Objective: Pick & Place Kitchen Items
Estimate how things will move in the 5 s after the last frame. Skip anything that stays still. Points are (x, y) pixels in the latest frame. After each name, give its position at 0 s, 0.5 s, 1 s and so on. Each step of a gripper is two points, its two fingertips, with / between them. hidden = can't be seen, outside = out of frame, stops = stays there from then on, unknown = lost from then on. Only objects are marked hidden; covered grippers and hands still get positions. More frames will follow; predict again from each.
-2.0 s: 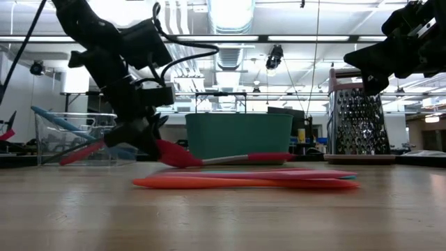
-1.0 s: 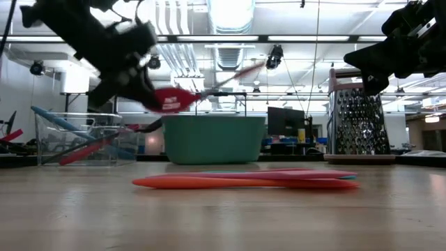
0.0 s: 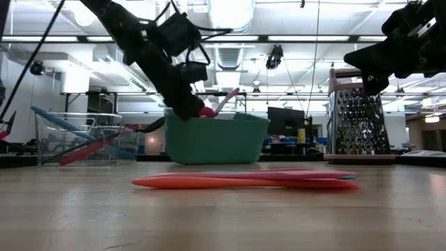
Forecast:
red spoon with metal shaft: (213, 107) (177, 100) (136, 89) (105, 88) (99, 108) (95, 124) (92, 130) stops
robot's left gripper: (196, 118)/(197, 119) (195, 112)/(195, 113) (157, 71)/(158, 71) (98, 85)/(99, 85) (88, 115)/(89, 116) (88, 115)/(91, 117) (114, 94)/(119, 94) (154, 48)/(152, 39) (183, 76)/(176, 74) (240, 114)/(236, 121) (276, 153)/(280, 167)

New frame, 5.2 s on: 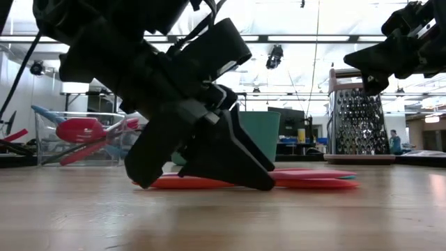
pink silicone spatula: (254, 175) (255, 175) (248, 157) (238, 128) (233, 100) (226, 82) (220, 95) (221, 95) hidden hidden hidden
robot's left gripper: (271, 173)/(273, 190) (273, 187)/(274, 196) (269, 176)/(269, 179) (249, 116)/(248, 117) (245, 89)/(245, 91) (238, 81)/(239, 81) (232, 92)/(233, 92) (232, 94)/(234, 93) (242, 70)/(246, 65) (265, 25)/(261, 12) (293, 111)/(293, 114)

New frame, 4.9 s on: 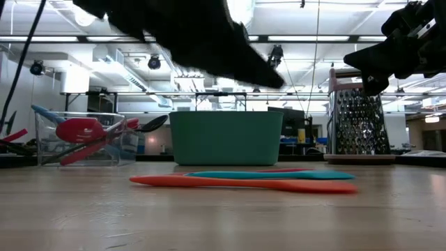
orange silicone spatula: (243, 183) (243, 183) (243, 183) (243, 183) (243, 183) (244, 183) (245, 183) (245, 181) (241, 166) (222, 112) (218, 81)
robot's left gripper: (286, 88)/(284, 86) (326, 149)/(335, 158) (308, 172)/(315, 188) (296, 188)/(299, 196) (301, 190)/(301, 190) (328, 152)/(333, 153) (327, 184)/(343, 199) (318, 214)/(325, 224) (321, 193)/(324, 198) (286, 93)/(285, 92) (254, 42)/(256, 40)

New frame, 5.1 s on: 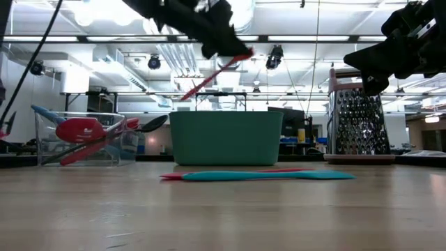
orange silicone spatula: (217, 73) (218, 107) hidden hidden hidden hidden hidden hidden hidden hidden hidden
teal silicone spatula: (269, 175) (269, 175) (269, 175) (269, 175) (269, 175) (270, 173) (272, 168) (265, 159) (242, 94) (225, 73) (223, 91)
robot's left gripper: (246, 56)/(248, 55) (243, 94)/(247, 93) (242, 90)/(250, 85) (284, 60)/(288, 47) (337, 90)/(349, 83) (323, 166)/(338, 171) (320, 189)/(329, 194) (324, 175)/(325, 175) (297, 60)/(297, 58) (260, 77)/(260, 78) (254, 88)/(255, 89)

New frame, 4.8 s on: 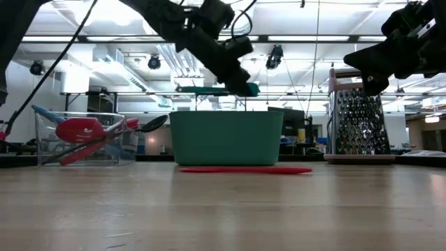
teal silicone spatula: (219, 89) (227, 93) hidden hidden hidden hidden hidden hidden hidden hidden hidden
red silicone spatula: (245, 170) (245, 170) (245, 170) (245, 170) (246, 170) (247, 169) (247, 160) (251, 82) (231, 85) hidden hidden
robot's left gripper: (248, 90)/(249, 91) (253, 88)/(254, 88) (261, 84)/(265, 81) (216, 133)/(212, 131) (199, 163)/(192, 168) (203, 179)/(196, 185) (203, 178)/(202, 179) (219, 92)/(219, 92) (207, 91)/(208, 91) (207, 94)/(210, 96) (197, 77)/(198, 76)

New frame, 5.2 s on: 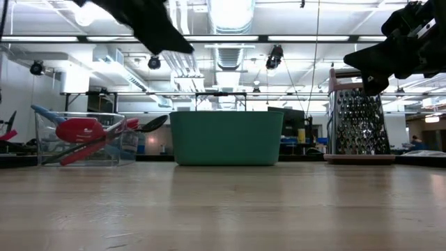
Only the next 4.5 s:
robot's left gripper: (193, 49)/(193, 49) (132, 34)/(131, 34) (95, 33)/(95, 33) (88, 56)/(87, 56) (91, 74)/(90, 73) stops

